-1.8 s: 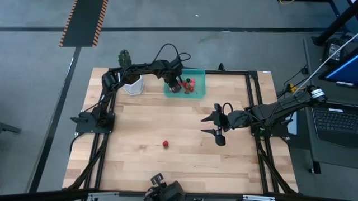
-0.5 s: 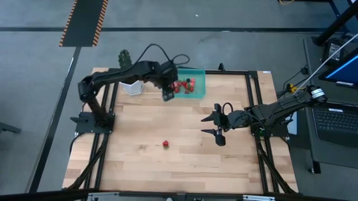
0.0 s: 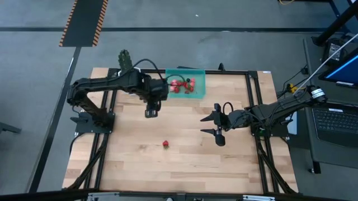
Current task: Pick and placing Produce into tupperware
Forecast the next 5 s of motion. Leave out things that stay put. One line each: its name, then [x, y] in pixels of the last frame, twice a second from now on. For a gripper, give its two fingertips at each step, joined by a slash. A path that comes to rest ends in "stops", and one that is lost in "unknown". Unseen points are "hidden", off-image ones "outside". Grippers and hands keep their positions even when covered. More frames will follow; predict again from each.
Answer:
red strawberry: [166, 144] [166, 144] [166, 144] [166, 144] [166, 144] [168, 144] [169, 143] [169, 143] [169, 143] [173, 129] [177, 114]
robot's left gripper: [158, 99]/[158, 107] [141, 116]/[140, 123] [149, 129]/[148, 136] [157, 131]/[156, 140] [163, 135]/[161, 146] [168, 136]/[165, 146] [170, 135]/[167, 145] [174, 138]/[170, 148] [173, 138]/[170, 148] [172, 140]/[171, 145] [177, 133]/[177, 138]

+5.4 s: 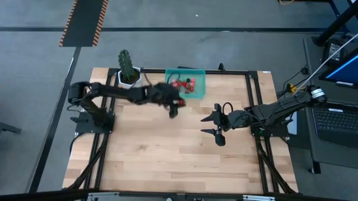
red strawberry: [181, 102] hidden hidden hidden hidden hidden hidden hidden hidden [169, 79] [169, 79]
robot's left gripper: [184, 101]/[185, 106] [180, 80]/[182, 83] [185, 78]/[187, 81] [183, 75]/[185, 78] [172, 77]/[174, 80] [172, 77]/[174, 80] [172, 74]/[175, 79] [173, 73]/[175, 78] [166, 82]/[168, 88] [160, 79]/[162, 86] [151, 74]/[154, 81]

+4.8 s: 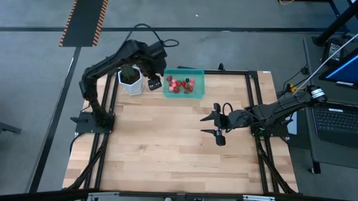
robot's left gripper: [155, 76]/[157, 83] [146, 72]/[148, 79] [137, 77]/[138, 85] [132, 82]/[133, 89] [134, 85]/[135, 92] [135, 92]/[135, 99] [139, 94]/[139, 101] [139, 97]/[139, 104] [143, 103]/[142, 110] [143, 105]/[143, 111] [144, 106]/[143, 112]
robot's right gripper: [201, 131]/[201, 121] [203, 123]/[203, 113] [206, 112]/[205, 104] [212, 93]/[213, 86] [210, 87]/[212, 81] [215, 98]/[215, 91] [220, 103]/[220, 97] [224, 110]/[223, 103] stops

